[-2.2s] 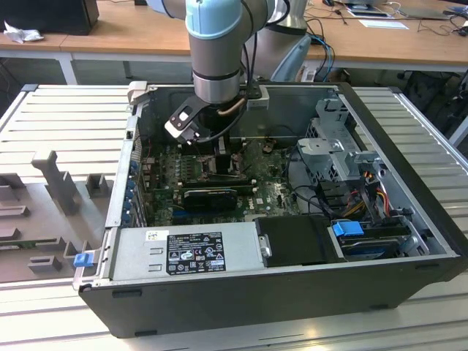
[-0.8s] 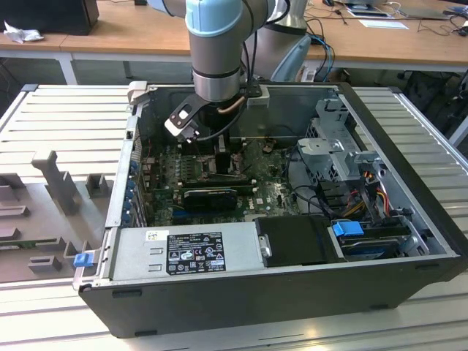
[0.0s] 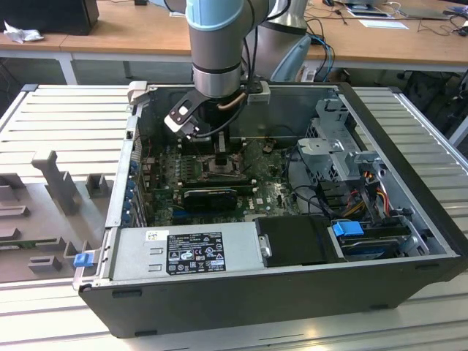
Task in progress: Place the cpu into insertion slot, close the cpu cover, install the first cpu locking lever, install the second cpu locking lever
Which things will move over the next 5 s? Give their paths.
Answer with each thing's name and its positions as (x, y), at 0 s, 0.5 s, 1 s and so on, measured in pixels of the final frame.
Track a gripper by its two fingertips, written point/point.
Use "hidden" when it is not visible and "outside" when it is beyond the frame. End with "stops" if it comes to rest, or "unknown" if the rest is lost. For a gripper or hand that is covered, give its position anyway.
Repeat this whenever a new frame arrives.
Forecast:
gripper: (221, 166)/(221, 162) (221, 163)/(221, 162) (222, 161)/(222, 161) (223, 161)/(222, 161) (223, 160)/(223, 160) (223, 159)/(223, 159) (223, 159)/(223, 159) (223, 159)/(223, 159) (223, 158)/(223, 158) (223, 156)/(223, 156) (223, 154)/(223, 154)

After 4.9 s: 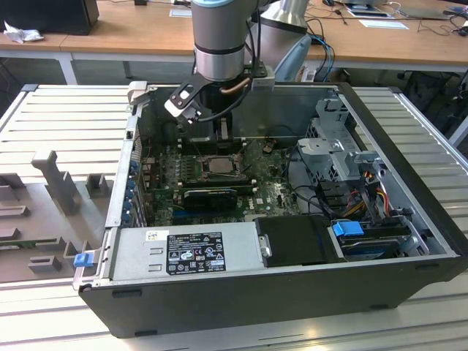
gripper: (223, 155)/(223, 154) (223, 153)/(223, 152) (223, 150)/(223, 150) (223, 148)/(223, 148) (224, 146)/(224, 145) (226, 145)/(225, 145) stops

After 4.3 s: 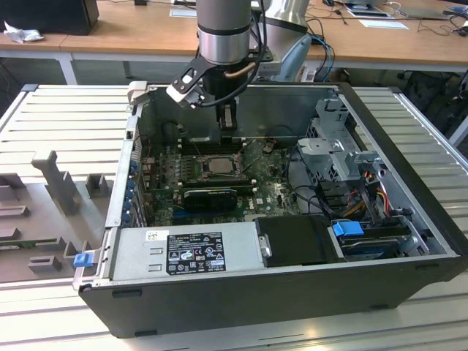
gripper: (226, 145)/(226, 144) (226, 143)/(226, 143) (226, 141)/(226, 141) (230, 141)/(230, 140) (233, 141)/(233, 140) (235, 141)/(235, 140) (236, 141)/(236, 140) (237, 140)/(237, 140) (238, 140)/(238, 140) stops

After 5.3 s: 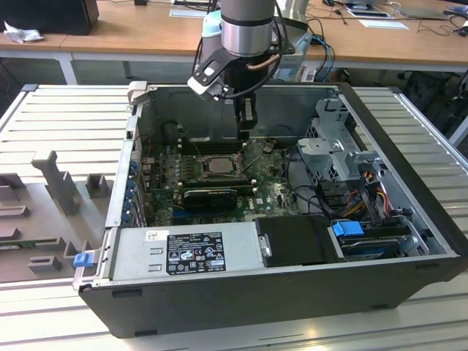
gripper: (243, 139)/(243, 139) (248, 139)/(248, 139) (253, 139)/(253, 139) (258, 139)/(258, 139) (262, 139)/(262, 139) (267, 139)/(267, 139) (271, 139)/(271, 138) (275, 139)/(275, 138) (276, 141)/(276, 141) (275, 146)/(275, 146) (274, 149)/(274, 149)

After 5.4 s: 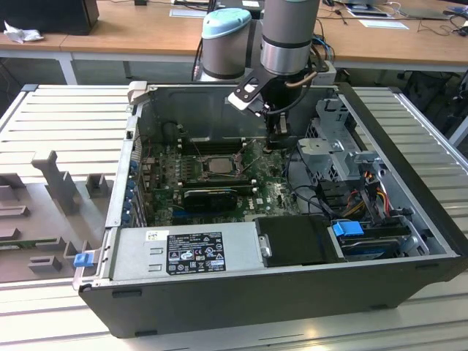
metal CPU cover: (249, 155) (249, 155) (249, 155) (247, 154) (246, 154) (244, 153) (242, 153) (239, 153) (236, 153) (222, 165) (222, 165)
gripper: (271, 149)/(271, 149) (270, 149)/(270, 149) (268, 149)/(268, 149) (264, 149)/(264, 149) (261, 149)/(261, 149) (259, 149)/(259, 149) (254, 149)/(254, 149) (250, 150)/(250, 149) (246, 150)/(246, 150) (239, 151)/(238, 150) (236, 156)/(236, 156)

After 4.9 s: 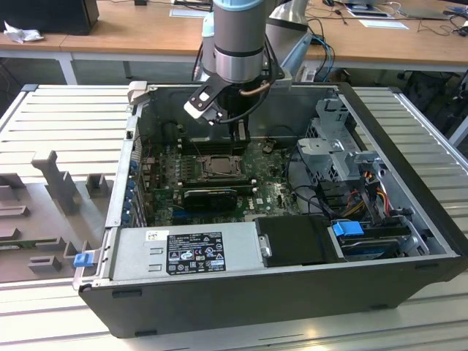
gripper: (237, 155)/(237, 155) (233, 158)/(233, 158) (223, 162)/(223, 161) (218, 165)/(218, 164) (213, 166)/(213, 165) (213, 167)/(213, 167) (214, 166)/(214, 165) (218, 161)/(217, 161) (221, 161)/(221, 161) stops

